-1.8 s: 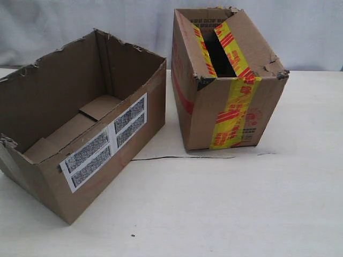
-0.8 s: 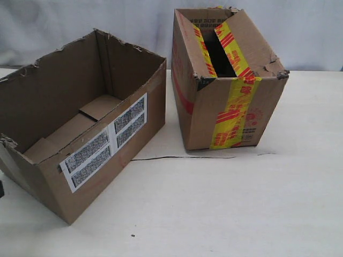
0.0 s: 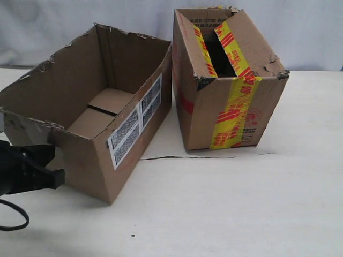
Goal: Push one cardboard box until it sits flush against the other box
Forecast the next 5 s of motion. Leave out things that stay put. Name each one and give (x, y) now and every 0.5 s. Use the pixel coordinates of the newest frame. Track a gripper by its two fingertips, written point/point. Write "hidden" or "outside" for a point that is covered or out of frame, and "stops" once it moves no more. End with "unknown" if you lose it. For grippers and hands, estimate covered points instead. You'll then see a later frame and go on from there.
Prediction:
open plain cardboard box: (92, 110) (104, 100) (115, 90) (122, 85) (122, 85) (122, 85) (122, 85) (124, 85) (126, 85) (129, 85) (131, 85)
robot's left gripper: (51, 149)/(51, 149) (117, 128)/(117, 128) (139, 115)/(139, 115) (84, 106)/(84, 106) outside outside outside (31, 81)/(31, 81) (61, 80)/(61, 80) (69, 76)/(69, 76) (54, 69)/(54, 69)

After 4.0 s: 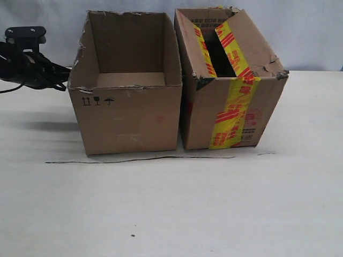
open plain cardboard box: (126, 85) (129, 85) (131, 85) stops
robot's left gripper: (61, 80)/(61, 80) (69, 76)/(69, 76) (54, 69)/(54, 69) (12, 77)/(12, 77) outside outside outside stops

